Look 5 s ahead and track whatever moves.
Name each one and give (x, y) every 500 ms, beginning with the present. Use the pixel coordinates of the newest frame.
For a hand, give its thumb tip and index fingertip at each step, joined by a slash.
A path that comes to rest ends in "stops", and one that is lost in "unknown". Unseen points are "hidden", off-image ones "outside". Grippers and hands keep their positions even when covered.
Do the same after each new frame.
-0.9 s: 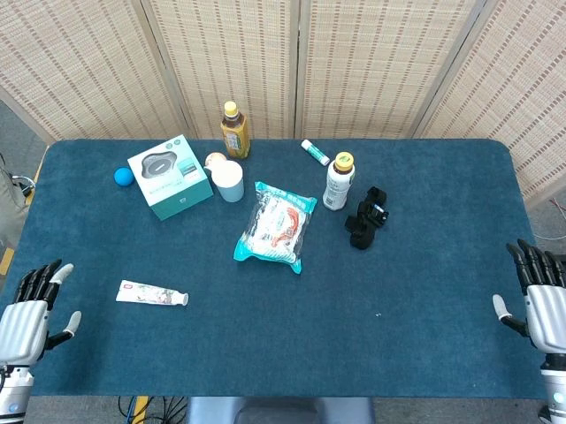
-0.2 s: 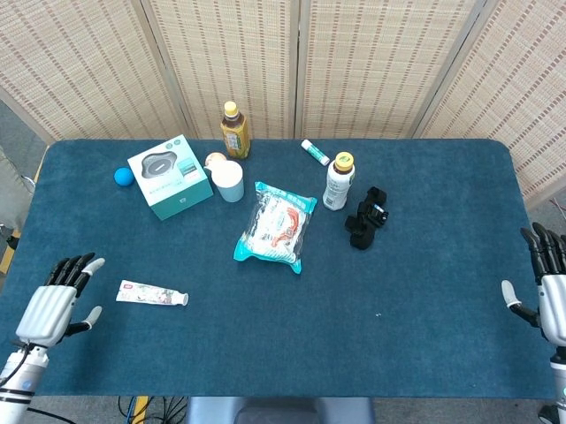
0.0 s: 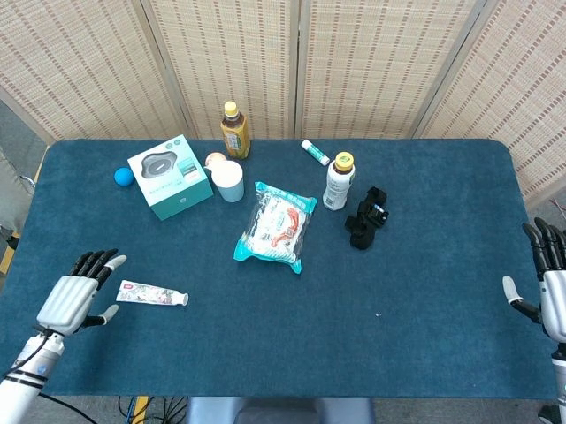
white toothpaste tube: (151, 294) (151, 294) (151, 294) (151, 294) (151, 294) (151, 294) (152, 293) (155, 287) (169, 281) (197, 279) (210, 274)
left robot hand: (117, 307)/(125, 257) (141, 305)/(155, 270) (150, 310)/(163, 279) (155, 308)/(164, 283) (157, 305)/(164, 286) (157, 304)/(163, 286) (159, 301)/(163, 285) (162, 293)/(164, 278) (174, 288)/(177, 272) (200, 284)/(204, 270) (214, 279)/(219, 264)
right robot hand: (506, 277)/(524, 224) (509, 280)/(526, 226) (512, 283)/(529, 230) (515, 285)/(533, 232) (517, 287)/(536, 234) (518, 288)/(537, 235) (520, 290)/(540, 237) (507, 288)/(522, 235) (455, 281)/(452, 234) (374, 280)/(345, 250) (321, 289)/(291, 266)

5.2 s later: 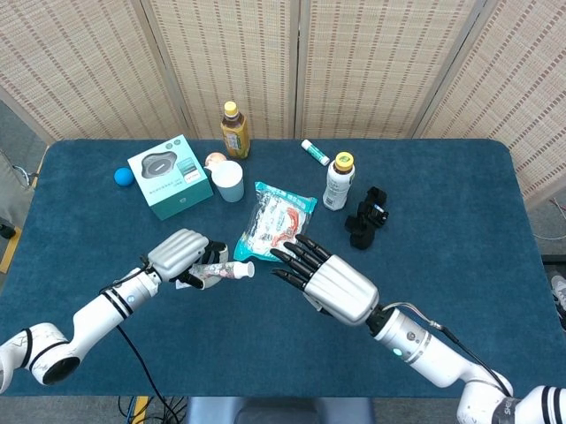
white toothpaste tube: (214, 272) (216, 269) (217, 269) (216, 269) (212, 269) (206, 267) (204, 267) (202, 268) (198, 270) (190, 281) (189, 287)
left robot hand: (219, 277)/(224, 261) (222, 274)/(225, 259) (222, 273)/(226, 258) (223, 273)/(227, 258) (221, 272)/(225, 256) (217, 271)/(220, 256) (216, 270)/(219, 256) (214, 271)/(217, 257) (208, 273)/(212, 259) (200, 284)/(203, 270) (196, 290)/(200, 276)
right robot hand: (303, 291)/(272, 271) (283, 290)/(256, 274) (271, 281)/(248, 271) (265, 278)/(246, 269) (264, 272)/(250, 263) (267, 270)/(253, 260) (274, 269)/(258, 257) (282, 269)/(263, 255) (291, 268)/(268, 252) (325, 269)/(299, 249) (361, 269)/(335, 247)

